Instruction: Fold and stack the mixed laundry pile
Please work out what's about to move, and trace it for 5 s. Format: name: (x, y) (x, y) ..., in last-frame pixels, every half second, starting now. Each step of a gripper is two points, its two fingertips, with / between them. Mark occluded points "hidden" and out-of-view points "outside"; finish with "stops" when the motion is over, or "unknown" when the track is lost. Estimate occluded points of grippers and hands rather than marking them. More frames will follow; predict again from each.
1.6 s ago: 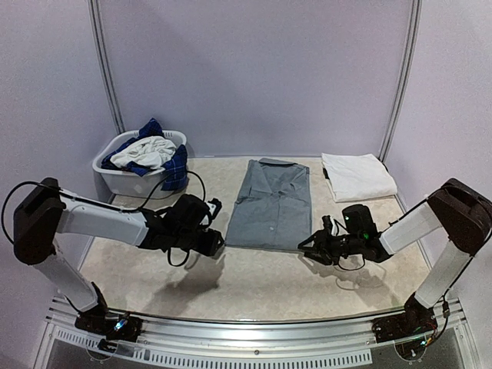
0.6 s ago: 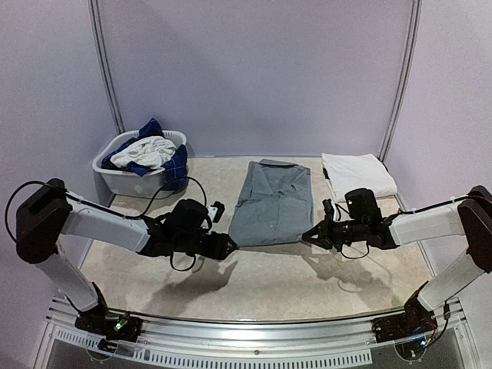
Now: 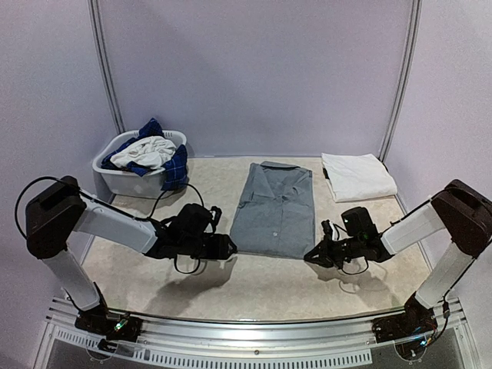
gray button-up shirt: (276, 211) (275, 211) (275, 212) (278, 216) (283, 220) (287, 215) (286, 207) (285, 206) stops
robot's left gripper: (222, 249)/(236, 249) (223, 248)/(235, 248) (232, 245)/(233, 245) (235, 243)/(235, 243) (242, 229)/(242, 229) (247, 203)/(247, 203) (251, 180)/(251, 180) (255, 174)/(255, 174) (250, 178)/(255, 177) (237, 168)/(255, 166) (275, 181)/(281, 180)
robot's right gripper: (306, 259)/(306, 259) (302, 258)/(302, 258) (302, 258)/(303, 258) (310, 254)/(310, 254) (325, 230)/(325, 230) (331, 204)/(331, 204) (326, 184)/(326, 184) (318, 181)/(318, 181) (310, 181)/(316, 184) (310, 160)/(322, 166) (291, 205)/(293, 206)

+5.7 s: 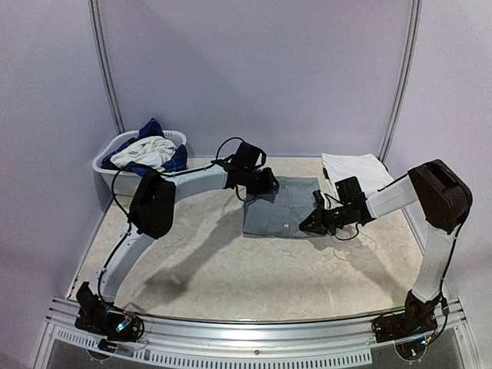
robot's left gripper: (272, 186)/(277, 184) (259, 184)/(268, 181) (260, 173)/(270, 172) (254, 209)/(263, 208) (243, 222)/(252, 222) (247, 197)/(265, 207) (307, 215)/(310, 240) (307, 224)/(303, 243) (300, 229)/(300, 229) (293, 212)/(293, 212) (290, 220)/(290, 220)
robot's right gripper: (300, 227)/(301, 228) (300, 210)/(303, 212) (282, 159)/(284, 162) (284, 183)/(286, 185) (285, 191)/(287, 193) (294, 165)/(305, 173) (332, 188)/(348, 200) (352, 187)/(372, 199) (350, 190)/(370, 203) (331, 194)/(344, 211) (314, 193)/(323, 212)

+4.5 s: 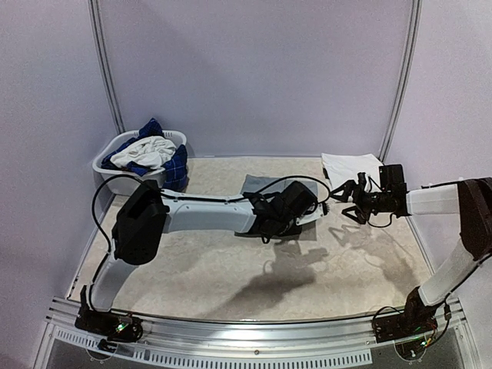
gray button-up shirt: (278, 207) (277, 207) (278, 209) (277, 209) (275, 212) (298, 195) (323, 176) (340, 170) (357, 165) (356, 170) (361, 172)
robot's left gripper: (293, 212)/(293, 212) (290, 221)/(290, 221) (290, 211)/(290, 211) (289, 214)/(289, 214) (283, 210)/(292, 235) (260, 200)/(278, 232) (237, 214)/(258, 242) (242, 214)/(262, 241) (245, 218)/(264, 244) (246, 220)/(265, 247) (246, 221)/(265, 247)
robot's right gripper: (330, 194)/(342, 211) (313, 193)/(322, 212) (305, 195)/(314, 213) (305, 202)/(309, 211) (306, 201)/(306, 202) (305, 170)/(306, 170) (338, 147)/(338, 147) (357, 136)/(357, 136) (372, 134)/(372, 134) (374, 147)/(375, 147) (385, 158)/(386, 158)

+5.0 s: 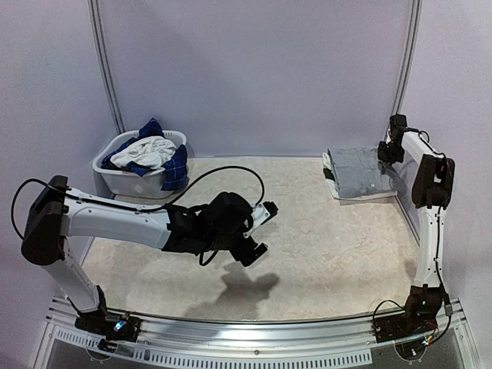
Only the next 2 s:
robot's left gripper: (246, 221)/(265, 247) (246, 220)/(265, 246) (222, 199)/(250, 222) (175, 190)/(208, 207) (136, 193)/(169, 207)
robot's right gripper: (384, 158)/(386, 158) (380, 143)/(398, 149) (376, 101)/(399, 111) (345, 127)/(366, 138) (341, 177)/(358, 187)

